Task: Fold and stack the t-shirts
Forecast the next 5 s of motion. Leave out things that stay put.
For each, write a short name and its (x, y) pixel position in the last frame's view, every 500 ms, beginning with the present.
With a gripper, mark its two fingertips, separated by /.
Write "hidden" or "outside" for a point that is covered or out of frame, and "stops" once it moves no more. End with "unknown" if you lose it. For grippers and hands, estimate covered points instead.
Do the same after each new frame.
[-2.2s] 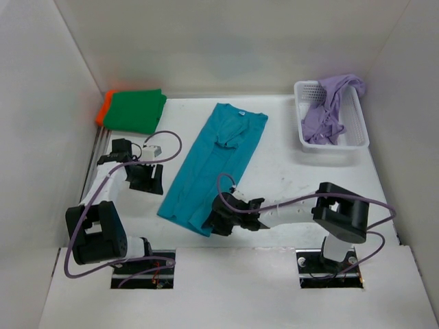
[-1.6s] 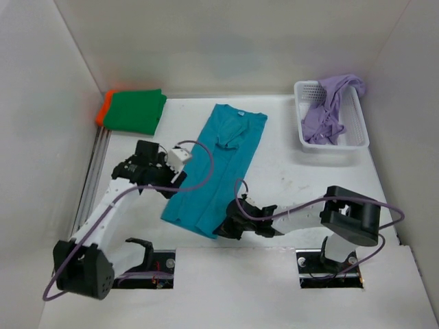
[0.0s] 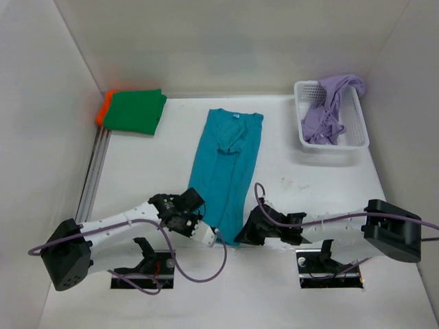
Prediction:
teal t-shirt: (225, 173) (227, 163) (226, 154) (226, 151) (226, 149) (226, 149) (227, 147) (228, 146) (228, 147) (226, 163) (222, 193)
robot's left gripper: (185, 225)/(185, 225) (194, 175)/(194, 175) (202, 150)/(202, 150) (200, 137)/(200, 137) (203, 136)/(203, 137) (192, 112)/(197, 121) (196, 157)/(198, 171) (194, 168)/(195, 181) (195, 171)/(195, 172) (189, 195)/(189, 195) (185, 224)/(185, 224)
robot's right gripper: (235, 240)/(236, 240) (243, 196)/(244, 196) (248, 174)/(249, 174) (249, 157)/(249, 158) (251, 153)/(255, 157) (257, 135)/(261, 138) (249, 159)/(256, 163) (241, 186)/(250, 191) (241, 187)/(241, 187) (243, 203)/(243, 203) (247, 238)/(247, 238)

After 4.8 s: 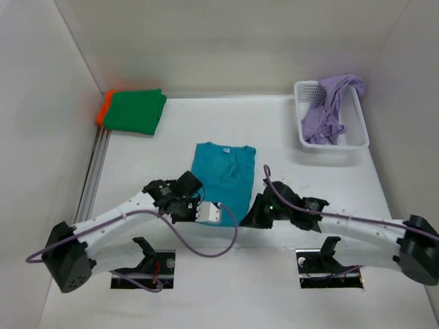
teal t-shirt: (222, 184) (221, 204) (226, 193) (227, 181) (221, 168) (217, 163) (217, 163) stops
robot's left gripper: (186, 217)/(186, 217) (189, 207)/(189, 207) (201, 177)/(201, 177) (203, 166)/(203, 166) (196, 156)/(196, 156) (170, 139)/(177, 143) (180, 140)/(190, 143) (190, 168)/(198, 168) (181, 173)/(190, 174) (180, 173)/(190, 171) (185, 173)/(190, 170)
robot's right gripper: (240, 224)/(240, 224) (253, 226)/(253, 226) (265, 195)/(265, 195) (262, 172)/(262, 172) (251, 154)/(252, 155) (240, 136)/(244, 139) (242, 142)/(254, 147) (243, 152)/(255, 157) (239, 159)/(252, 164) (239, 163)/(249, 167) (235, 164)/(245, 168)

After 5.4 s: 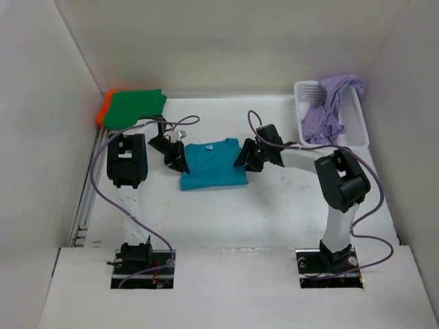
teal t-shirt: (214, 164) (201, 159) (187, 138) (173, 120) (155, 112) (140, 107) (134, 107) (133, 109) stops
purple t-shirt: (328, 111) (328, 111) (328, 111) (328, 111) (328, 111) (328, 111) (328, 111) (328, 111) (328, 111) (328, 111) (306, 118)
robot's left gripper: (189, 173)/(189, 173) (177, 161)/(177, 161) (162, 121)/(162, 121) (153, 107)/(153, 107) (131, 101)/(131, 101) (115, 95)/(115, 95) (108, 104)/(108, 104) (93, 108)/(104, 109) (108, 95)/(125, 98) (156, 122)/(169, 125) (159, 123)/(172, 126)
robot's right gripper: (234, 165)/(244, 169) (238, 166)/(248, 170) (248, 157)/(257, 163) (252, 162)/(262, 168) (254, 163)/(263, 168) (254, 163)/(264, 168) (252, 161)/(262, 166) (248, 154)/(259, 158) (312, 92)/(327, 100) (304, 123)/(315, 130) (316, 123)/(316, 123)

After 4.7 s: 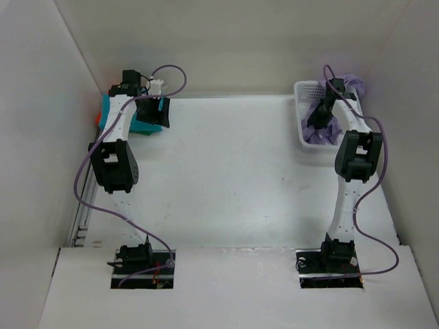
purple t-shirt: (328, 112) (291, 122) (253, 133) (221, 144) (221, 157) (221, 166) (221, 166) (223, 167) (227, 169) stops
robot's left gripper: (156, 123)/(169, 125) (159, 123)/(172, 126) (148, 124)/(161, 126) (132, 120)/(147, 121) (133, 139)/(147, 139) (112, 154)/(125, 150) (165, 168)/(176, 176) (172, 166)/(172, 166) (219, 115)/(219, 115) (266, 126)/(266, 126) (243, 130)/(250, 140)
robot's right gripper: (309, 125)/(312, 127) (322, 106)/(322, 106) outside (249, 58)/(260, 61) (223, 131)/(237, 129) (189, 168)/(202, 161) (242, 160)/(258, 161) (239, 166)/(249, 168) (265, 145)/(275, 149) (304, 142)/(315, 149) (307, 154)/(320, 162)

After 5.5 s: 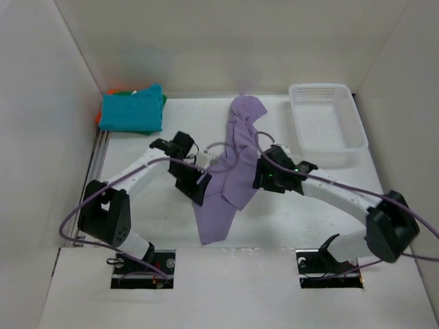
purple t-shirt: (229, 171) (232, 171) (234, 170) (243, 166) (253, 162) (262, 159) (261, 158) (239, 128) (223, 79) (227, 122) (228, 134)
robot's left gripper: (194, 198)/(201, 204) (187, 202)/(195, 209) (197, 212)/(203, 222) (196, 211)/(201, 221) (194, 200)/(202, 212) (200, 217)/(203, 229) (202, 223)/(204, 229) (186, 140)/(186, 140) (139, 47)/(139, 47) (130, 119)/(130, 119) (140, 186)/(140, 186)
robot's right gripper: (254, 185)/(269, 187) (243, 196)/(243, 196) (272, 170)/(272, 170) (298, 144)/(298, 144) (319, 123)/(319, 123) (321, 116)/(321, 116) (322, 113)/(322, 113) (310, 92)/(310, 92) (337, 30)/(337, 30) (308, 142)/(308, 142) (291, 193)/(291, 193)

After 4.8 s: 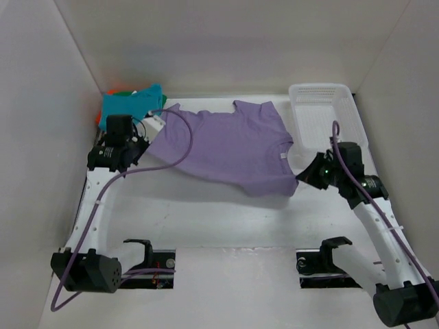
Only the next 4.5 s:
purple t-shirt: (230, 147) (226, 117) (231, 101) (260, 117) (270, 128) (270, 131) (269, 131) (253, 124) (235, 127) (231, 131)
robot's left gripper: (134, 150)/(135, 150) (144, 173)/(144, 173) (127, 37)/(127, 37) (155, 130)/(160, 133) (192, 113)/(202, 121) (198, 104)/(209, 107) (209, 117)/(212, 118) (192, 112)/(192, 112) (146, 118)/(146, 118) (147, 120)/(147, 120)
robot's right gripper: (297, 176)/(297, 176) (289, 168)/(289, 168) (332, 34)/(332, 34) (301, 143)/(301, 143) (301, 165)/(301, 165) (296, 172)/(296, 172) (292, 170)/(292, 170) (293, 141)/(293, 141) (298, 122)/(298, 122) (288, 113)/(288, 113)

